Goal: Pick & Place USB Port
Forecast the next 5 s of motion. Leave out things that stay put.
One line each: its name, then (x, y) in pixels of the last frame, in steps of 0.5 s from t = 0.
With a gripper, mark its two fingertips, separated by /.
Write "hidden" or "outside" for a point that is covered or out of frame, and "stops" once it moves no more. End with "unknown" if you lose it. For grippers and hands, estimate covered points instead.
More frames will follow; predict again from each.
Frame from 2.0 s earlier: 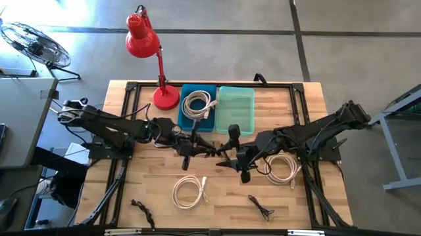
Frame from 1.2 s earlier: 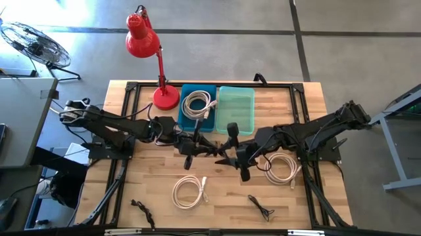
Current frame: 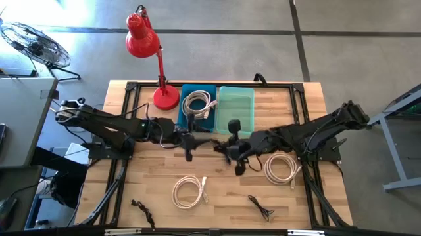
small black bundled cable: (218, 146) (226, 135) (235, 124) (240, 117) (238, 114) (235, 111) stops
robot's left gripper: (213, 131)/(213, 138) (209, 132)/(208, 138) (208, 131)/(207, 137) (189, 135)/(187, 140) (182, 138)/(180, 143) (182, 139)/(180, 144) (183, 139)/(181, 144) (184, 140)/(182, 145) (187, 143)/(185, 149) (186, 148)/(184, 154) (186, 148)/(184, 154)
robot's right gripper: (214, 149)/(214, 149) (217, 150)/(217, 149) (227, 135)/(227, 134) (231, 115)/(231, 114) (229, 110)/(230, 109) (231, 109)/(234, 106) (228, 125)/(229, 118) (247, 167)/(247, 161) (255, 193)/(257, 186) (257, 212)/(260, 203) (258, 209)/(262, 201)

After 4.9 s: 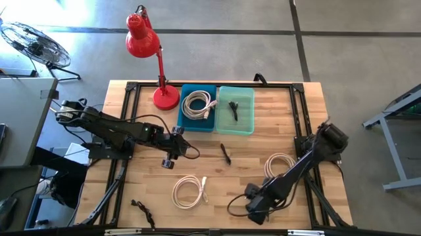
black looped cable: (261, 208) (262, 206) (258, 188) hidden (239, 107) (237, 114) (234, 120) stops
robot's right gripper: (258, 210)/(261, 202) (261, 202)/(262, 201) (255, 184)/(256, 183) (241, 128)/(241, 127) (237, 102)/(237, 101) (234, 112)/(234, 111) (232, 114)/(235, 110) (224, 115)/(228, 108) (217, 141)/(219, 131) (219, 153)/(223, 145) (225, 158)/(229, 151)

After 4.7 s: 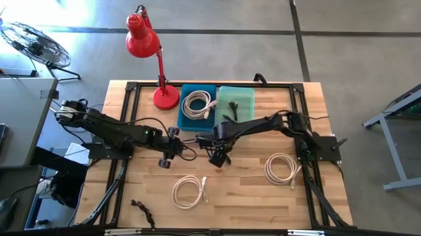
slim black bundled cable: (226, 154) (226, 154) (226, 155) hidden (229, 112) stops
robot's right gripper: (223, 155)/(228, 148) (226, 158)/(229, 151) (228, 156)/(228, 156) (241, 151)/(241, 151) (230, 107)/(230, 107) (237, 110)/(238, 108) (229, 107)/(232, 104) (251, 124)/(254, 119) (261, 148)/(265, 141) (273, 170)/(279, 162) (273, 180)/(280, 174)

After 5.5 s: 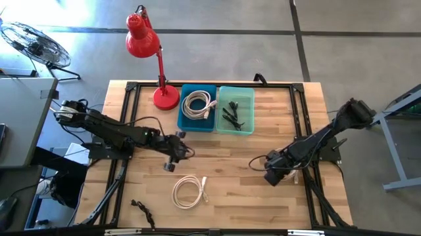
white coiled cable: (283, 168) (278, 167) (237, 157) (228, 154) (226, 153) (228, 155) (231, 157) (229, 158) (229, 158) (228, 160) (224, 147)
robot's left gripper: (190, 153)/(188, 159) (204, 157)/(202, 164) (205, 155)/(203, 160) (208, 149)/(206, 155) (210, 149)/(209, 154) (221, 154)/(220, 160) (222, 145)/(221, 151) (221, 153)/(220, 159) (219, 161)/(217, 166) (221, 157)/(221, 157) (219, 151)/(219, 151)
robot's right gripper: (276, 176)/(278, 174) (270, 172)/(270, 171) (238, 172)/(238, 171) (231, 170)/(231, 168) (229, 168)/(229, 167) (228, 170)/(228, 169) (230, 173)/(230, 171) (230, 173)/(230, 171) (230, 172)/(230, 171) (229, 172)/(229, 170) (230, 171)/(229, 161)

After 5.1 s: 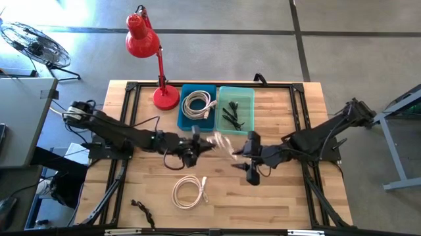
white coiled cable: (222, 144) (206, 107) (200, 98) (199, 105) stops
white coiled cable: (189, 192) (189, 192) (189, 192) (189, 192) (189, 192) (189, 192) (189, 192) (189, 192) (190, 192) (189, 190) (184, 181)
robot's left gripper: (216, 146)/(216, 146) (199, 108)/(199, 108) (199, 90)/(199, 90) (199, 107)/(198, 108) (197, 94)/(198, 100) (182, 137)/(178, 146) (184, 158)/(183, 168) (182, 172)/(180, 182) (182, 180)/(180, 189) (185, 177)/(185, 180) (189, 170)/(189, 171)
robot's right gripper: (232, 167)/(232, 156) (245, 142)/(249, 132) (248, 138)/(252, 128) (248, 138)/(252, 129) (247, 139)/(251, 131) (245, 142)/(249, 133) (241, 148)/(244, 139) (241, 152)/(244, 143) stops

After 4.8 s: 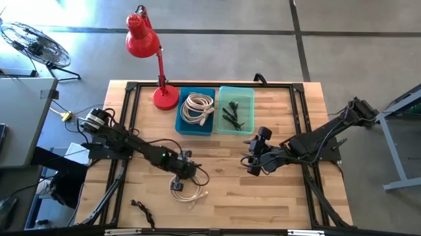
white coiled cable: (187, 187) (179, 171) (186, 143) (192, 119) (187, 112) (190, 114) (193, 116) stops
robot's left gripper: (189, 173)/(189, 173) (186, 160)/(186, 160) (186, 134)/(185, 134) (189, 100)/(189, 100) (193, 91)/(193, 92) (193, 101)/(193, 101) (195, 95)/(195, 95) (195, 104)/(195, 104) (197, 100)/(196, 106) (186, 121)/(181, 130) (170, 163)/(167, 174)

